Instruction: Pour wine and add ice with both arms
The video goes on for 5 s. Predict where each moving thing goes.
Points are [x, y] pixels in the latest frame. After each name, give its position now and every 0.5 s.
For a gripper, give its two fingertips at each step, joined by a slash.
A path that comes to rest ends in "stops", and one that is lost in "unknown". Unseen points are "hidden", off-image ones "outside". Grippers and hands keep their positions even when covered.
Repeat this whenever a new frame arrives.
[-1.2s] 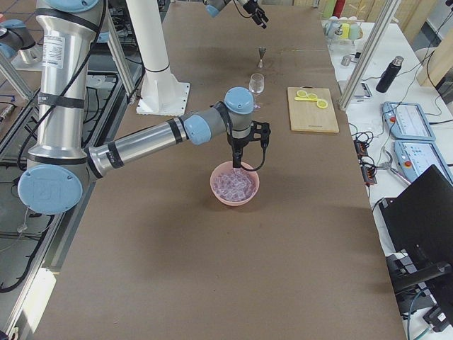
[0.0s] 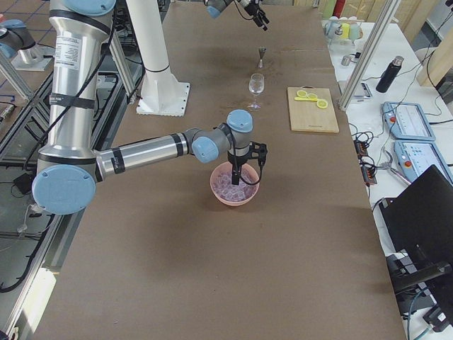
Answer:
clear ice cube: [236, 187] [236, 187] [236, 187] [236, 187] [236, 187] [236, 187] [236, 187] [236, 187] [237, 184] [239, 179] [242, 168]
robot's right gripper: [238, 166]/[236, 184] [239, 166]/[238, 184] [239, 169]/[238, 186] [238, 171]/[237, 186] [238, 173]/[237, 186] [237, 175]/[236, 186] [237, 176]/[236, 187] [237, 175]/[236, 187] [237, 176]/[236, 187] [237, 178]/[236, 183] [243, 161]/[243, 166]

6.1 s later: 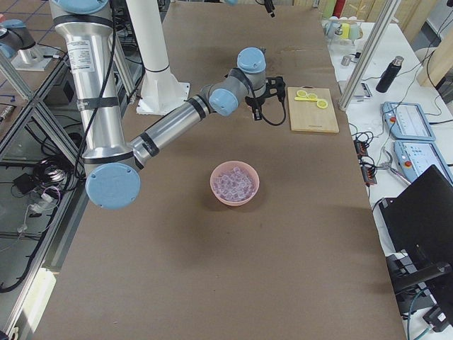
clear ice cube: [258, 120] [260, 101] [261, 86] [260, 81] [259, 76] [258, 79] [257, 84] [256, 89] stops
robot's left gripper: [273, 10]/[272, 17] [274, 9]/[275, 16] [275, 9]/[277, 16] [273, 4]/[275, 11] outside/[275, 5] outside/[276, 5] outside/[276, 5] outside/[277, 4] outside outside outside
robot's right gripper: [257, 114]/[258, 119] [260, 90]/[261, 95] [255, 78]/[256, 82] [257, 73]/[258, 77] [260, 71]/[261, 75] [259, 71]/[260, 75] [257, 72]/[259, 78] [258, 66]/[260, 81] [269, 86]/[274, 100] [269, 129]/[275, 145] [268, 166]/[271, 185]

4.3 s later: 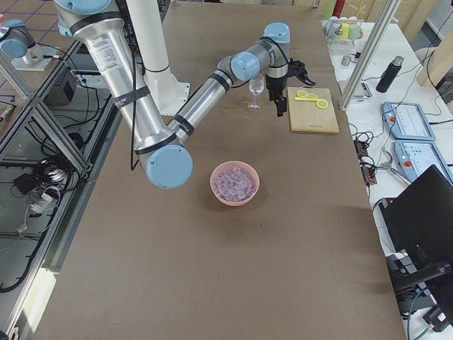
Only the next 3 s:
robot's right gripper: [272, 109]/[279, 124] [266, 150]/[269, 168] [268, 187]/[270, 208] [256, 208]/[255, 231] [253, 210]/[253, 235] stops

